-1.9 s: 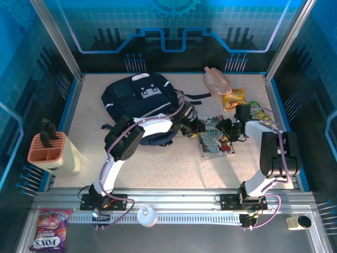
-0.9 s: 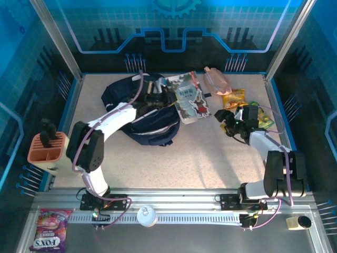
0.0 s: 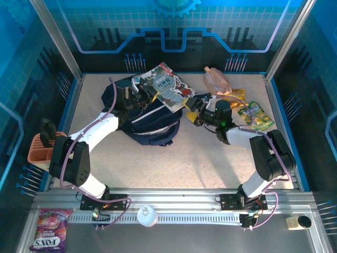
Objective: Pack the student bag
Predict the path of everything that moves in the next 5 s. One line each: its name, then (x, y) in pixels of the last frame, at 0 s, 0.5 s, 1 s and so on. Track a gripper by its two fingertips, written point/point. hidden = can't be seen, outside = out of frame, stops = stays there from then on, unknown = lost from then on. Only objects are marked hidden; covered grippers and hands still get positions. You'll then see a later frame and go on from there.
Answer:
navy blue backpack: (143, 108) (143, 108) (143, 108) (143, 108) (143, 108) (143, 108) (143, 108) (144, 107) (147, 107) (151, 108) (152, 108)
illustrated book: (166, 87) (166, 88) (167, 91) (193, 87) (207, 92) (207, 92) (208, 93) (208, 96) (197, 103) (175, 107) (163, 103)
left gripper: (157, 92)/(158, 93) (158, 92)/(159, 94) (157, 91)/(160, 94) (160, 96)/(156, 102) (173, 119)/(166, 122) (165, 124)/(160, 124) (162, 122)/(160, 122) (161, 109)/(159, 110) (163, 100)/(161, 102) (166, 98)/(164, 100) (166, 96)/(164, 98)
right gripper: (185, 101)/(187, 114) (183, 99)/(184, 107) (182, 98)/(182, 100) (204, 95)/(204, 97) (215, 99)/(215, 101) (215, 99)/(215, 101) (216, 99)/(215, 101) (218, 103)/(217, 105) (206, 108)/(206, 110) (185, 109)/(184, 111) (173, 108)/(173, 111)

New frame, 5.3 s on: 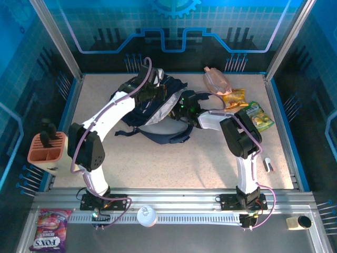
navy blue backpack: (152, 108) (153, 108) (154, 108) (154, 108) (156, 107) (161, 105) (164, 103) (167, 102) stops
left gripper: (165, 95)/(164, 96) (168, 95)/(165, 98) (155, 105)/(150, 114) (129, 116)/(126, 127) (132, 117)/(133, 120) (142, 117)/(143, 119) (147, 117)/(149, 119) (150, 115)/(152, 118) stops
right gripper: (170, 111)/(171, 115) (187, 107)/(195, 120) (200, 109)/(211, 122) (192, 111)/(203, 122) (184, 114)/(196, 124) (186, 116)/(195, 126) (186, 114)/(192, 119) (161, 129)/(168, 129) (155, 126)/(160, 127) stops

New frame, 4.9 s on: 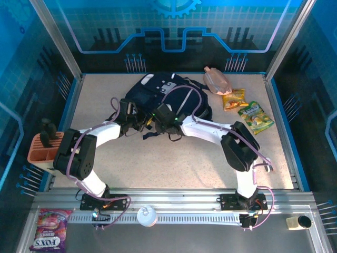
navy blue backpack: (168, 101) (168, 100) (168, 100) (167, 101) (162, 101) (156, 102) (153, 102) stops
left gripper: (151, 115)/(152, 118) (150, 116)/(152, 118) (152, 116)/(153, 118) (149, 115)/(150, 117) (139, 111)/(141, 114) (130, 108)/(132, 111) (126, 108)/(128, 111) (130, 113)/(132, 116) (135, 118)/(136, 120) stops
right gripper: (157, 126)/(159, 127) (155, 126)/(157, 127) (162, 127)/(164, 128) (165, 129)/(167, 130) (159, 130)/(161, 131) (154, 130)/(156, 131) (151, 131)/(153, 132) (152, 131)/(154, 132) (152, 132)/(155, 133) (157, 131)/(160, 132) (165, 131)/(167, 132)

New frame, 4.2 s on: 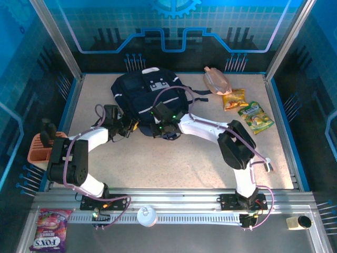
left gripper: (136, 120)/(138, 122) (136, 119)/(137, 121) (135, 118)/(137, 121) (134, 118)/(136, 120) (125, 111)/(124, 115) (128, 114)/(124, 123) (133, 119)/(131, 127) (134, 121)/(136, 125) (137, 121)/(139, 123) stops
right gripper: (153, 132)/(155, 133) (161, 131)/(163, 132) (168, 130)/(171, 131) (176, 130)/(179, 131) (156, 135)/(159, 136) (146, 135)/(149, 136) (146, 135)/(148, 136) (148, 135)/(150, 136) (160, 134)/(162, 135) (170, 129)/(172, 131) (178, 120)/(180, 122)

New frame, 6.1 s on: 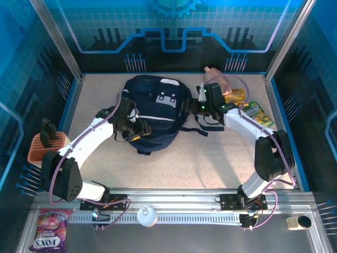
left gripper: (150, 130)/(142, 137) (163, 125)/(157, 128) (168, 132)/(161, 135) (167, 133)/(162, 134) (165, 132)/(163, 133) (166, 129)/(164, 130) stops
right gripper: (183, 106)/(184, 109) (172, 116)/(179, 123) (180, 116)/(187, 124) (186, 114)/(194, 123) (187, 113)/(195, 122) (186, 110)/(194, 118) (182, 102)/(189, 110) (182, 104)/(186, 110) (179, 109)/(182, 112) (178, 110)/(180, 112) (178, 112)/(179, 114)

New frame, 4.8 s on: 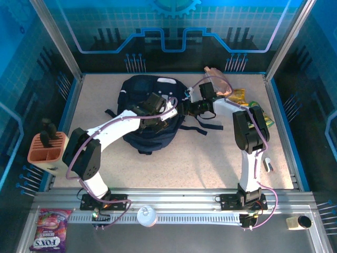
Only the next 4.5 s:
left gripper: (165, 128)/(163, 129) (164, 128)/(162, 129) (164, 128)/(162, 129) (164, 128)/(162, 129) (165, 126)/(163, 127) (171, 117)/(168, 119) (173, 112)/(171, 114) (172, 112)/(170, 114) (173, 110)/(169, 114) (169, 123)/(164, 128)
right gripper: (178, 110)/(180, 112) (177, 114)/(178, 116) (177, 114)/(178, 116) (179, 114)/(180, 116) (180, 118)/(181, 120) (178, 122)/(179, 124) (174, 124)/(176, 127) (181, 110)/(187, 118) (175, 109)/(178, 114) (170, 111)/(171, 114)

